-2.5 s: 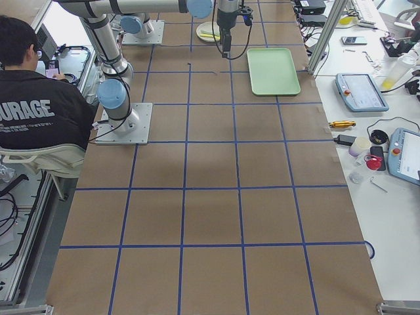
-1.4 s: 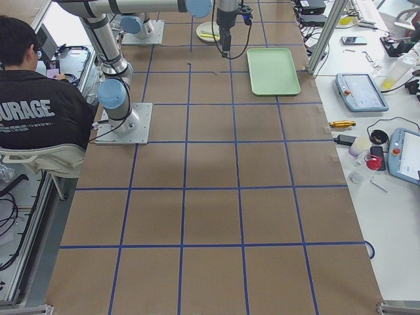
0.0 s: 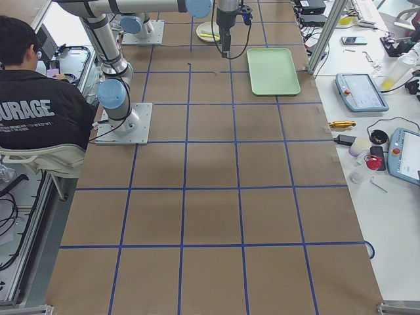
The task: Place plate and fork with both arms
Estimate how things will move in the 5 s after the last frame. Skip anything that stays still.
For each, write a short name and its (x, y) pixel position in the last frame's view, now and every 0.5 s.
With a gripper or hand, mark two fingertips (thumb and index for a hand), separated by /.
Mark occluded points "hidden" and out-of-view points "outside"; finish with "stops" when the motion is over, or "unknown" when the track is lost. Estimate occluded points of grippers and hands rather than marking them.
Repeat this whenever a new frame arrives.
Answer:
cream round plate: (211, 31) (211, 31) (211, 31) (211, 31) (212, 31) (213, 31) (219, 32) (232, 34) (246, 36) (260, 49) (273, 62)
yellow plastic fork: (212, 35) (212, 35) (212, 35) (212, 35) (213, 35) (214, 35) (220, 36) (232, 39) (245, 41) (259, 54) (272, 67)
pale green spoon: (211, 32) (211, 32) (211, 32) (211, 32) (212, 32) (212, 32) (218, 33) (231, 34) (244, 36) (257, 49) (270, 62)
robot's left gripper: outside outside outside/(218, 7) (216, 6)/(216, 13) (212, 15)/(213, 21) (212, 20)/(212, 23) (214, 22)/(214, 22) (227, 21)/(227, 21) (243, 29)/(243, 29) (261, 43)/(261, 43) (268, 53)/(268, 53)

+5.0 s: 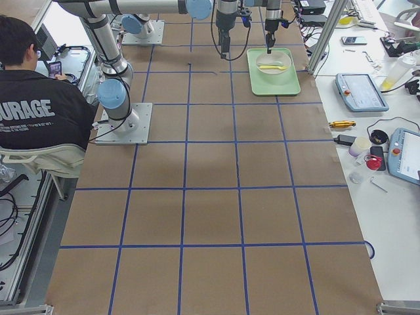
black smartphone: (55, 72) (56, 72) (56, 72) (56, 72) (57, 68) (57, 66) hidden hidden (47, 58) stops
human hand: (56, 76)/(62, 74) (56, 76)/(63, 74) (57, 77)/(63, 74) (58, 77)/(64, 74) (57, 73)/(64, 70) (54, 69)/(63, 66) (50, 65)/(57, 64) (45, 62)/(53, 62) stops
robot's left gripper: (268, 53)/(268, 53) (268, 55)/(269, 56) (261, 34)/(264, 39) (239, 9)/(241, 17) outside outside outside stops
robot's right gripper: (221, 46)/(223, 59) (221, 46)/(223, 59) (221, 46)/(223, 59) (220, 47)/(223, 59) (221, 47)/(223, 59) (228, 49)/(231, 62) (246, 60)/(250, 72) (264, 60)/(268, 71) (271, 66)/(274, 77) stops

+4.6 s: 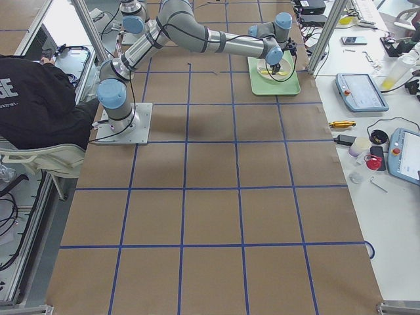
yellow plastic fork: (274, 72) (274, 72) (274, 72) (274, 71) (275, 69) (275, 70) (274, 80) (274, 84) stops
black smartphone: (47, 57) (49, 59) (49, 60) (48, 62) (46, 64) (46, 65) (50, 64) (52, 63) (55, 61) (52, 65) (47, 71)
human hand: (43, 58)/(53, 58) (46, 61)/(54, 61) (45, 62)/(54, 62) (44, 64)/(53, 64) (43, 65)/(51, 66) (43, 66)/(51, 67) (45, 65)/(54, 66) (47, 64)/(56, 65) (48, 63)/(57, 64) (47, 67)/(56, 66) (44, 73)/(53, 70)
robot's right gripper: (271, 67)/(273, 75) (271, 69)/(272, 75) (270, 70)/(271, 76) (270, 73)/(270, 75) (271, 71)/(271, 72) (273, 75)/(273, 76) (271, 83)/(271, 85) (269, 76)/(271, 88) (258, 73)/(261, 85) (230, 67)/(233, 81) (225, 51)/(227, 65)

